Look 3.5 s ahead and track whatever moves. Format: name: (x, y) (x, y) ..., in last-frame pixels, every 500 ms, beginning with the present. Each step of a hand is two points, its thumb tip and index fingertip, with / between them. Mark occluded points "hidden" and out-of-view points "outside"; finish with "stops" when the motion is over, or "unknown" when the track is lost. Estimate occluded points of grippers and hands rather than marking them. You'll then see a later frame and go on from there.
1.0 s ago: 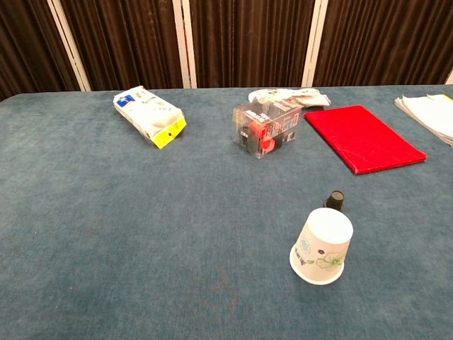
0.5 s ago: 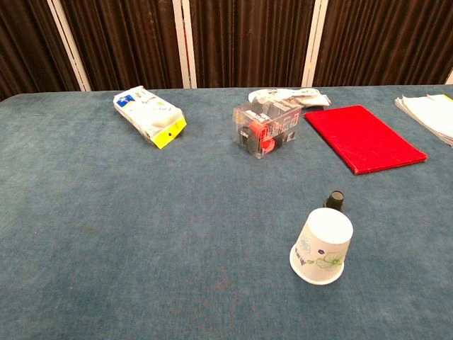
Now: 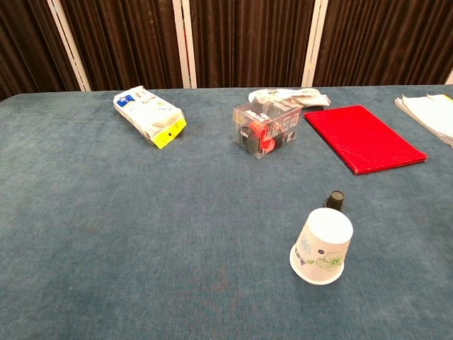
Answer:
white floral paper cup: (321, 246) (321, 246) (321, 246) (322, 249) (329, 231) (349, 184) (352, 189) (343, 186)
right robot hand: outside (406, 254)/(338, 174) (371, 260)/(310, 189) (350, 263)/(309, 217) (346, 237)/(319, 203) (364, 189)/(342, 158) (365, 193)/(345, 162) (377, 186)/(348, 134)

